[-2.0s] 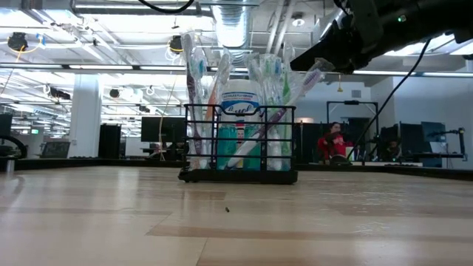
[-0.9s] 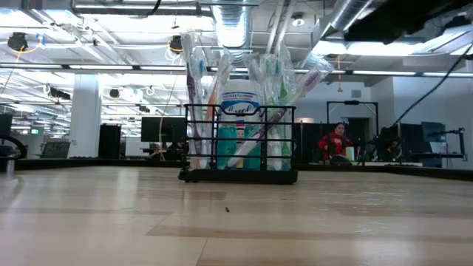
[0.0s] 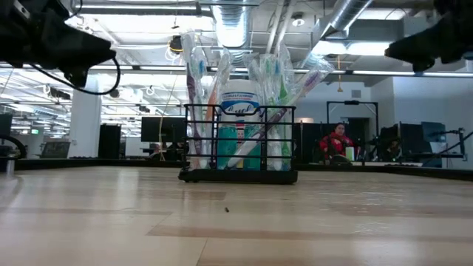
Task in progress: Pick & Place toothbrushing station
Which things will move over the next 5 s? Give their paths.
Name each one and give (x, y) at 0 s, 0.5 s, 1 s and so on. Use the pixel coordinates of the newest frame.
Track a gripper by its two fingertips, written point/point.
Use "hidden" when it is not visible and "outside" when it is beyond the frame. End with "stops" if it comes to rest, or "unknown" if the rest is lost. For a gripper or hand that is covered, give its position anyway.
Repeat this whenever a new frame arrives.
robot's left gripper: (116, 54)/(111, 47) (116, 63)/(111, 56) (116, 58)/(112, 51) (125, 51)/(124, 45) stops
robot's right gripper: (390, 45)/(386, 48) (388, 47)/(385, 51) (389, 37)/(386, 42) (384, 53)/(380, 58) (369, 68)/(369, 72) stops

